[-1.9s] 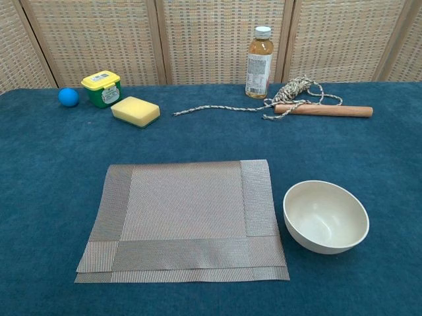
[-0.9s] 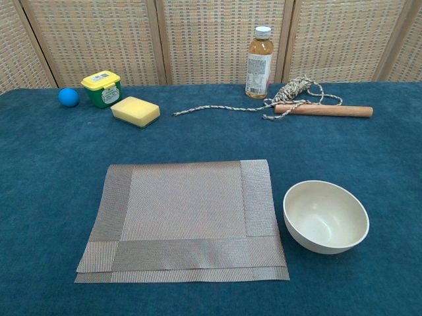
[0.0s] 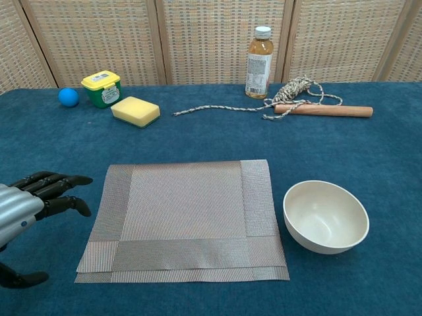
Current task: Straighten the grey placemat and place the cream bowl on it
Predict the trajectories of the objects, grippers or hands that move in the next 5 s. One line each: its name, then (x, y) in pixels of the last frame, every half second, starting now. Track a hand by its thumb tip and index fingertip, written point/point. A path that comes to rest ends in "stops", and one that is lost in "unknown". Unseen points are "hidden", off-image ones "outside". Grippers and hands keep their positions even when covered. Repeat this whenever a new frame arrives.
grey woven placemat: (185, 222) (185, 222) (185, 222) (186, 221) (195, 215) (195, 214) (191, 216) (171, 220) (143, 197) (105, 177) (105, 189)
left robot hand: (47, 276)/(89, 215) (76, 273)/(113, 213) (82, 275)/(117, 219) (90, 270)/(128, 213) (107, 251)/(134, 214) (115, 241)/(122, 225) (108, 230)/(109, 221) (68, 183)/(63, 175) (55, 121)/(42, 118) (21, 114)/(14, 99) (15, 138)/(18, 72)

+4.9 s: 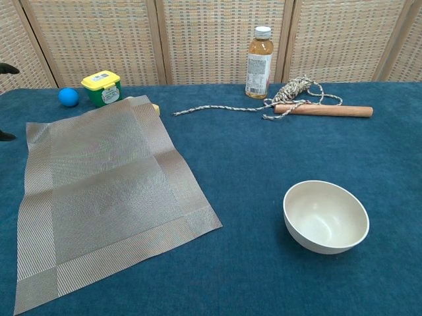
cream bowl: (326, 217) (326, 217) (326, 217) (326, 217) (326, 217) (325, 215) (325, 195) (344, 141) (362, 107) (375, 110) (381, 123)
right robot hand: outside outside (421, 207)/(419, 155) (371, 246)/(351, 191) (353, 261)/(337, 217) (346, 260)/(341, 232) (337, 228)/(341, 215) (341, 172)/(345, 161) (360, 131)/(363, 119) (377, 128)/(380, 116) (384, 144)/(378, 117)

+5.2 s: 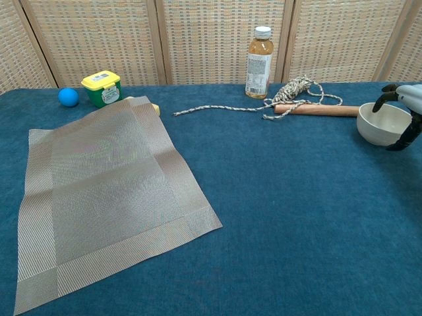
right robot hand: (386, 149)/(374, 111) (350, 166)/(322, 105) (265, 204)/(230, 132) (233, 223)/(202, 145) (228, 235)/(200, 158) (219, 241)/(196, 165) (211, 240)/(194, 166) (206, 234)/(192, 163) (198, 208)/(190, 151) (200, 205)/(202, 194) (200, 200)/(204, 196)

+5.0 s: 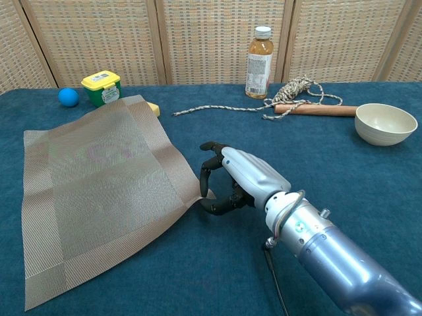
grey woven placemat: (104, 186) (104, 186) (118, 191) (158, 196) (222, 196) (257, 189) (266, 190) stops
left robot hand: outside outside outside outside outside outside outside outside (6, 167)/(31, 120) (59, 176)/(81, 140) (104, 196)/(124, 165)
right robot hand: (200, 200)/(204, 196) (199, 201)/(203, 197) (223, 200)/(227, 195) (275, 182)/(277, 177) (344, 147)/(344, 141) (371, 118)/(369, 113) (398, 126)/(384, 75) outside outside outside outside

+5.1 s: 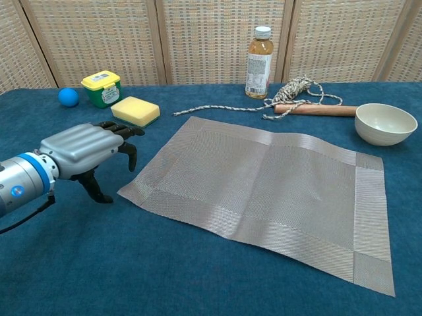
grey woven placemat: (268, 190) (268, 190) (270, 191) (266, 197) (258, 208) (249, 219) (245, 224) (243, 227) stops
left robot hand: (112, 201)/(132, 171) (130, 196)/(144, 180) (135, 194)/(138, 187) (130, 208)/(133, 202) (120, 251)/(124, 243) (107, 290)/(114, 281) (98, 297)/(106, 287) (83, 294)/(112, 258) (42, 233)/(89, 164) (0, 158)/(29, 98) outside

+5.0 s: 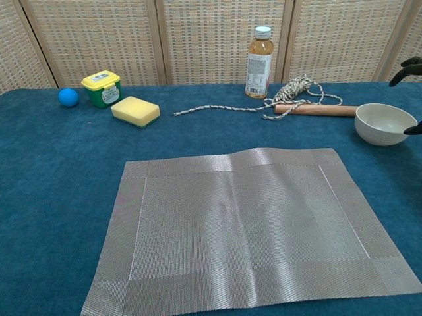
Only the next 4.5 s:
cream bowl: (386, 124) (386, 124) (386, 124) (382, 120) (381, 109) (346, 111) (301, 137) (261, 173) (266, 184) (267, 196)
right robot hand: (404, 132)/(390, 85) (400, 141)/(395, 112) (395, 147)/(395, 127) (385, 139)/(390, 124) (378, 133)/(386, 124) (342, 142)/(353, 132) (301, 172)/(312, 162) (268, 213)/(279, 203) (272, 222)/(282, 212) (285, 236)/(275, 216)

